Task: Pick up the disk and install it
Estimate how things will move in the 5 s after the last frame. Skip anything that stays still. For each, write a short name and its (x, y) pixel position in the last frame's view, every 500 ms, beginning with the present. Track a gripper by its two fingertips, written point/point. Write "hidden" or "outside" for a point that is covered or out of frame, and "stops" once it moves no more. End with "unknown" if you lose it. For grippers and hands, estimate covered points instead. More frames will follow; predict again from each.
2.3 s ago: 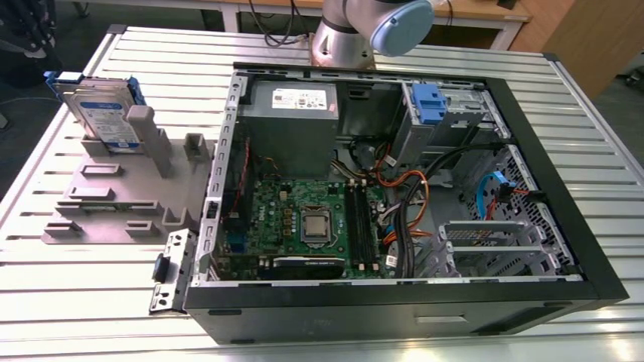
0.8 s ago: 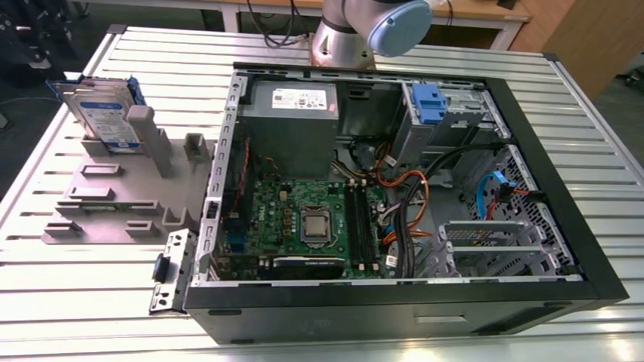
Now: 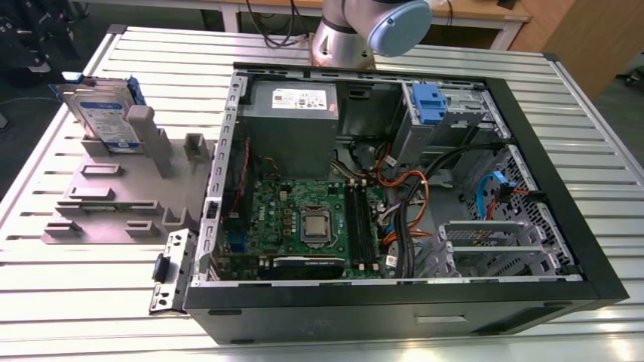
gripper: (74, 60)/(58, 82) (74, 60)/(58, 82) (73, 60)/(57, 82) (72, 61)/(57, 83) (73, 65)/(58, 87) (77, 71)/(62, 93) (79, 76)/(65, 98) (82, 80)/(67, 102) stops

